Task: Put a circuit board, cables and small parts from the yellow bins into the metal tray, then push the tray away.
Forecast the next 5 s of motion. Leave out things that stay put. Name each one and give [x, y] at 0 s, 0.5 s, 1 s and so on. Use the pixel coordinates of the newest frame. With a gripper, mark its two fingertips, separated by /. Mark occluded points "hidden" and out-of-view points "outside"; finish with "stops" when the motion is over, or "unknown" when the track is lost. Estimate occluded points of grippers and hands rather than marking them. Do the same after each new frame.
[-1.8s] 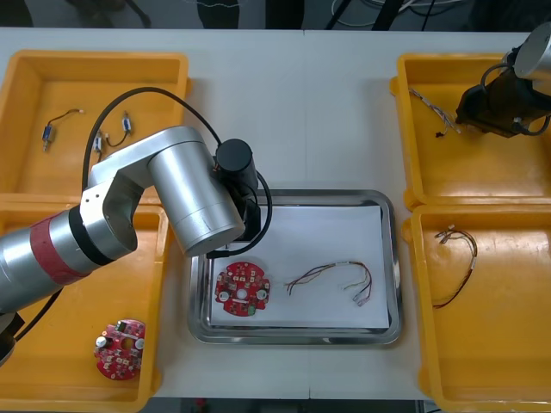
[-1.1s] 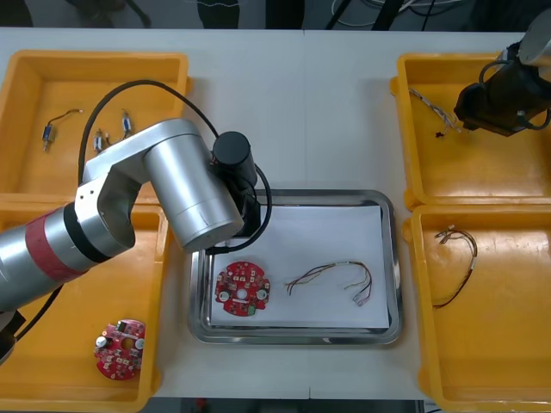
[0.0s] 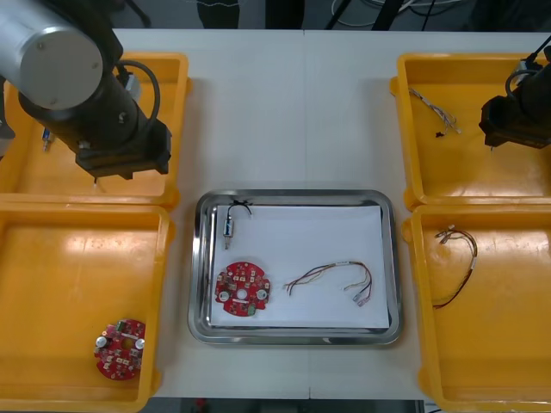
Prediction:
small solenoid with black wire: [98, 153] [98, 153] [98, 153] [98, 153] [98, 153] [98, 153] [98, 153] [96, 153] [95, 152] [97, 149] [98, 138]
white twisted cable harness: [506, 131] [508, 133] [489, 142] [478, 151] stops
robot's left gripper: [165, 172]/[135, 177] [129, 156]/[99, 160] [106, 139]/[77, 144] [102, 132]/[75, 138] [100, 139]/[75, 143] [108, 141]/[83, 146] [110, 144]/[85, 148] [105, 148]/[92, 150] [103, 148]/[95, 149] [104, 144]/[96, 145] [108, 131]/[98, 131]
robot's right gripper: [487, 145]/[487, 145] [491, 147]/[492, 147] [472, 156]/[472, 156] [458, 155]/[484, 160] [467, 148]/[493, 156] [468, 127]/[493, 139] [477, 126]/[499, 142] [477, 133]/[497, 150] [472, 141]/[490, 159] [463, 141]/[480, 159] [462, 141]/[478, 158]

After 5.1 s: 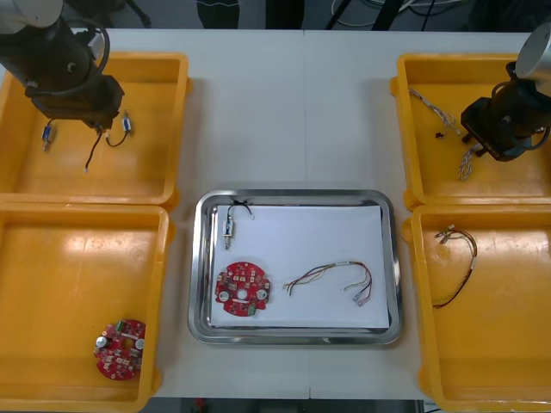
small solenoid with black wire: [98, 136] [108, 140] [145, 141] [150, 142] [155, 142] stops
white twisted cable harness: [477, 151] [476, 148] [486, 128] [494, 124] [503, 120] [471, 140] [423, 179] [385, 204] [350, 219] [333, 231] [331, 231]
robot's left gripper: [109, 128]/[99, 128] [120, 128]/[110, 128] [153, 129]/[143, 130] [163, 130]/[153, 131] stops
robot's right gripper: [465, 145]/[475, 155] [471, 148]/[471, 148] [484, 129]/[484, 129] [515, 129]/[516, 129] [510, 111]/[510, 111] [468, 135]/[468, 135] [420, 190]/[420, 189] [381, 217]/[382, 216] [348, 219]/[348, 219] [333, 234]/[334, 233] [331, 244]/[337, 221]

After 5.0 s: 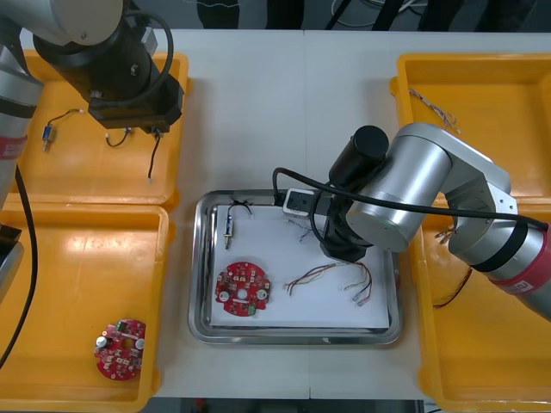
small solenoid with black wire: [157, 142] [158, 143] [158, 143] [159, 142] [178, 155] [210, 177] [229, 213] [237, 225] [242, 231] stops
robot's left gripper: [164, 131]/[155, 131] [165, 131]/[156, 131] [166, 131]/[156, 131] [167, 130]/[157, 131] [175, 137]/[165, 138] [214, 165]/[204, 167] [239, 201]/[230, 202] [249, 221]/[240, 221] [256, 221]/[236, 224] [260, 223]/[233, 226] [231, 199]/[203, 207]
robot's right gripper: [331, 244]/[337, 221] [341, 247]/[348, 220] [357, 225]/[365, 195] [390, 185]/[405, 156] [487, 175]/[515, 155] [539, 204]/outside outside outside [543, 255]/outside stops

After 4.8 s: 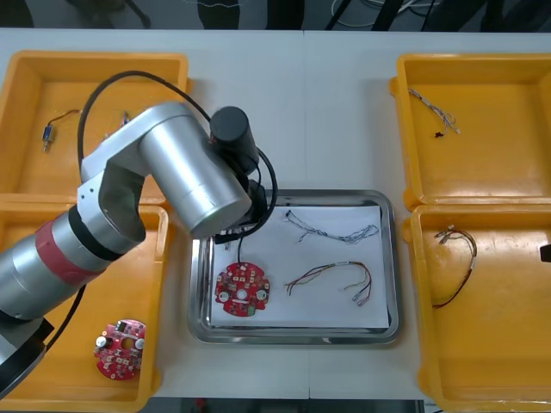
robot's left gripper: [250, 214]/[222, 219] [191, 178]/[161, 185] [129, 154]/[98, 162] [73, 175]/[42, 176] [56, 192]/[25, 194] [46, 202]/[14, 205] stops
robot's right gripper: [542, 255]/outside [529, 262]/outside [465, 270]/[490, 250] [398, 287]/[413, 257] [331, 318]/[339, 284] [302, 344]/[306, 310] [311, 345]/[314, 313] [300, 346]/[304, 314] [295, 346]/[300, 315] [294, 353]/[299, 322] [292, 351]/[297, 320]

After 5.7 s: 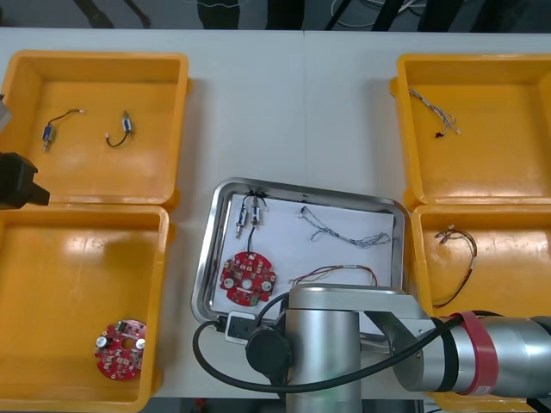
metal tray: [300, 262] [299, 264] [297, 268] [296, 266] [294, 256] [292, 241] [290, 216] [288, 199] [290, 174] [291, 149] [293, 132]
red round circuit board: [247, 279] [245, 282] [244, 289] [243, 289] [241, 279] [240, 264] [238, 238] [238, 222] [239, 195] [240, 169] [243, 151]
multicoloured cable harness: [339, 280] [338, 281] [338, 281] [336, 278] [334, 267] [331, 254] [329, 231] [327, 213] [327, 187] [326, 161] [327, 145]
small solenoid with black wire: [244, 213] [243, 217] [236, 224] [233, 223] [231, 215] [229, 202] [228, 180] [228, 166] [230, 142] [232, 118] [236, 103]
small solenoid with black wire: [254, 219] [252, 223] [246, 230] [243, 229] [241, 220] [238, 207] [238, 185] [238, 170] [240, 146] [242, 121] [246, 106]
white twisted cable harness: [342, 233] [341, 235] [336, 234] [332, 231] [329, 221] [326, 208] [325, 183] [323, 169] [322, 145] [322, 120] [324, 106]
robot's right gripper: [291, 339]/[293, 328] [290, 342]/[292, 331] [293, 346]/[293, 335] [293, 342]/[293, 331] [293, 339]/[293, 328] [290, 318]/[290, 308] [288, 290]/[288, 280] [288, 271]/[288, 262] [287, 242]/[288, 233] [286, 214]/[287, 206] [286, 196]/[287, 188]

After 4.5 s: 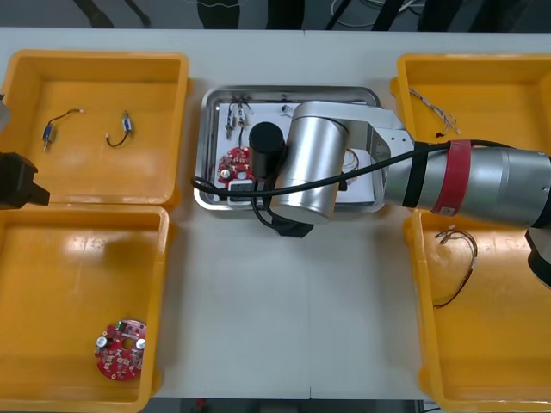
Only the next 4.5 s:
metal tray: [291, 149] [293, 132] [295, 114] [296, 103] [297, 96] stops
red round circuit board: [240, 169] [243, 151] [245, 134] [247, 122] [247, 115] stops
multicoloured cable harness: [326, 161] [327, 145] [328, 129] hidden hidden hidden hidden hidden hidden [326, 108]
small solenoid with black wire: [232, 118] [236, 103] [240, 88] [241, 78] [241, 72] stops
small solenoid with black wire: [242, 121] [246, 106] [249, 91] [251, 81] [251, 74] stops
white twisted cable harness: [322, 120] [324, 106] [326, 92] hidden hidden hidden hidden hidden [325, 73] [325, 73]
robot's right gripper: [286, 214]/[287, 206] [286, 196]/[287, 188] [290, 171]/[290, 164] [291, 161]/[292, 154] [289, 153]/[289, 146] [289, 147]/[290, 141] [288, 161]/[290, 136] [298, 167]/[300, 141] [318, 173]/[324, 145] [341, 161]/[360, 136]

